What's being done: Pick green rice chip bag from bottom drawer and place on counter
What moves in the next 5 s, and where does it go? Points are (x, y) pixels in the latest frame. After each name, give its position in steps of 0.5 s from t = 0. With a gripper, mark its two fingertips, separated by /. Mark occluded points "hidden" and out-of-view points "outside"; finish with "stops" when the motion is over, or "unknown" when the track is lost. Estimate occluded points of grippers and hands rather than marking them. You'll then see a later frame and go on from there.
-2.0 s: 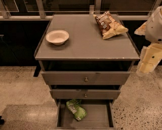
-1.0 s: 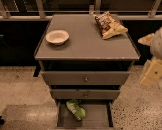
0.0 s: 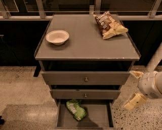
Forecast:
robot gripper with yellow fingers: (125, 108)/(130, 72) (120, 113)/(129, 79) (115, 118)/(128, 87) (109, 120)/(124, 94) (106, 120)/(122, 96) (105, 120)/(121, 99) (100, 116)/(114, 99) (96, 117)/(110, 100) (96, 118)/(110, 101) (89, 118)/(102, 103) (85, 119)/(97, 104)

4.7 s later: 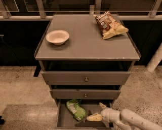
green rice chip bag: (76, 109) (76, 109) (76, 109) (76, 109) (76, 109) (76, 109) (76, 109) (75, 110) (73, 112) (72, 114) (72, 114)
robot gripper with yellow fingers: (87, 119)/(99, 103) (85, 119)/(96, 104) (82, 120)/(93, 105) (81, 119)/(92, 105) (79, 119)/(90, 105) (78, 118)/(88, 104) (75, 118)/(84, 105) (74, 118)/(81, 106) (75, 115)/(79, 108) (76, 113)/(77, 110) (76, 113)/(77, 110)

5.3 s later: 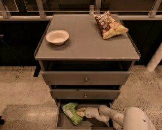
green rice chip bag: (73, 113) (75, 112) (79, 110) (79, 115) (79, 117) (77, 116) (77, 112) (75, 107) (73, 103) (72, 98) (74, 95)
robot gripper with yellow fingers: (76, 112)/(77, 111) (78, 112)/(79, 111) (83, 111)/(83, 109) (82, 117)/(83, 115) (82, 119)/(82, 117) (80, 117)/(81, 115) (79, 112)/(79, 111) (76, 109)/(77, 107) (74, 105)/(75, 103) (73, 101)/(74, 100) (76, 97)/(77, 96)

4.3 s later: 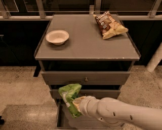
green rice chip bag: (72, 100) (73, 96) (75, 92) (77, 87) (78, 80) (79, 74) (81, 66) (86, 52) (87, 42) (82, 38) (80, 37)
robot gripper with yellow fingers: (73, 102)/(74, 101) (75, 99)/(76, 97) (77, 95)/(78, 93) (80, 90)/(81, 88) (81, 83)/(82, 81) (82, 76)/(83, 74) (85, 68)/(87, 65) (90, 52)/(92, 50) (92, 41)/(93, 39) (88, 36)/(89, 34) (86, 35)/(87, 33)

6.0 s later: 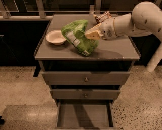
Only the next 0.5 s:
green rice chip bag: (80, 37) (82, 41)
robot gripper with yellow fingers: (85, 35)/(86, 33) (84, 41)/(92, 26)

